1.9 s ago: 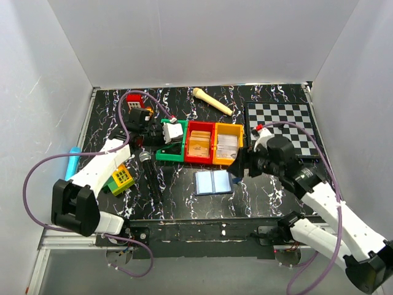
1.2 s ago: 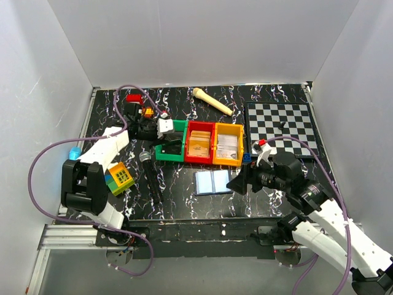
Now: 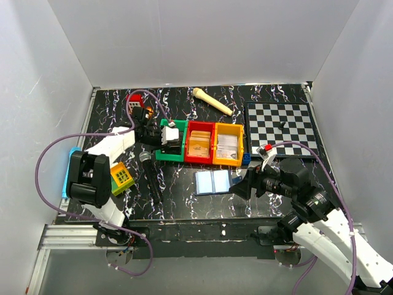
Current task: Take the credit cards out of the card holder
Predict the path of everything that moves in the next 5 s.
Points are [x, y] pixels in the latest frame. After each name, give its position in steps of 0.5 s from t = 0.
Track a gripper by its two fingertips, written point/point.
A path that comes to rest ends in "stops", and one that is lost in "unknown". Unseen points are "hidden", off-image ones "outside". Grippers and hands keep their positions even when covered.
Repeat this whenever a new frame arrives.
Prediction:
robot's left gripper: [170, 147]/[170, 148] [172, 152]/[172, 153] [172, 150]/[172, 151] [171, 144]/[171, 145] [171, 140]/[171, 142] [173, 147]/[173, 148] [173, 150]/[173, 151] [172, 143]/[172, 144] [172, 139]/[172, 140] [172, 136]/[172, 137] [170, 132]/[171, 139]

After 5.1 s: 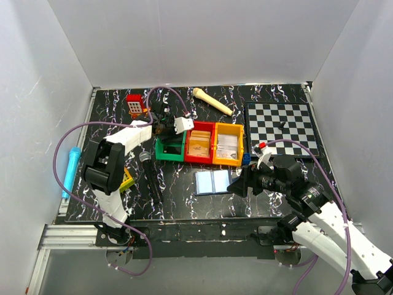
robot's left gripper: [169, 130]/[171, 139] [167, 104]/[178, 125] [146, 138]/[170, 139] [178, 167]/[197, 165] [189, 180]/[207, 177] [192, 181]/[208, 180] [193, 184]/[209, 182] [195, 188]/[211, 186] [198, 185]/[214, 183] stops
robot's right gripper: [227, 187]/[239, 183] [229, 187]/[241, 182] [239, 179]/[257, 176] [240, 178]/[258, 178] [237, 176]/[249, 178] [237, 179]/[241, 180] [238, 180]/[238, 180] [238, 189]/[238, 189] stops

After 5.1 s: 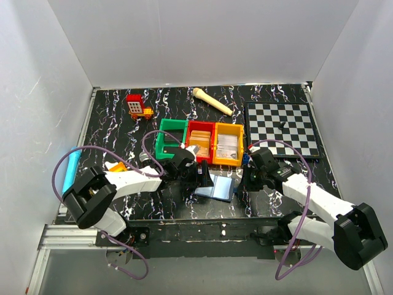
robot's left gripper: [198, 186]/[213, 185] [203, 188]/[218, 188] [214, 189]/[227, 192] [222, 190]/[234, 194] [204, 178]/[219, 180] [199, 186]/[214, 187] [203, 186]/[217, 188] [207, 190]/[221, 192] [212, 189]/[225, 193] [203, 184]/[217, 188] [206, 181]/[213, 183]
robot's right gripper: [239, 189]/[239, 189] [239, 190]/[239, 190] [238, 190]/[238, 190] [239, 190]/[239, 190] [239, 190]/[239, 190] [239, 190]/[239, 190] [239, 190]/[239, 190] [239, 189]/[239, 189] [239, 189]/[239, 189] [239, 190]/[244, 190] [225, 178]/[230, 178]

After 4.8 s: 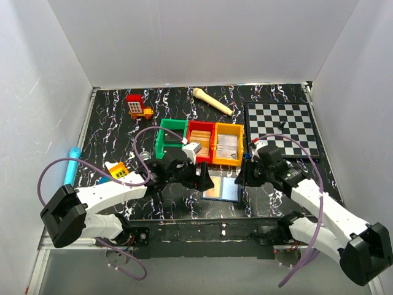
robot's left gripper: [200, 181]/[214, 185] [207, 182]/[212, 182] [208, 183]/[211, 184] [207, 183]/[208, 183] [206, 184]/[207, 184] [206, 184]/[207, 184] [202, 185]/[206, 185] [207, 184]/[209, 184] stops
robot's right gripper: [235, 182]/[240, 182] [221, 183]/[225, 183] [218, 182]/[223, 184] [218, 185]/[221, 186] stops

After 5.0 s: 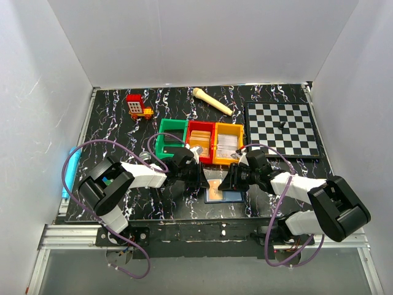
robot's right gripper: [218, 188]/[222, 189] [218, 188]/[222, 189] [216, 190]/[219, 191] [215, 189]/[218, 191] [214, 188]/[217, 190] [212, 186]/[215, 188] stops

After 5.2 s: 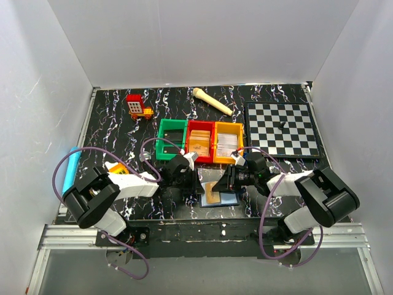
blue card holder: [219, 194] [220, 194] [221, 194] [222, 194] [224, 194] [225, 194] stops
gold credit card: [212, 192] [214, 193] [215, 193] [215, 193] [215, 193] [216, 194] [217, 194] [217, 194] [219, 193] [221, 192] [223, 191]
robot's right gripper: [212, 189]/[214, 190] [213, 190]/[215, 191] [216, 188]/[217, 189] [215, 188]/[217, 189] [214, 188]/[217, 190] [212, 190]/[214, 192] [211, 191]/[213, 192] [212, 191]/[214, 192] [214, 191]/[217, 192] [216, 189]/[219, 191] [220, 187]/[222, 188]

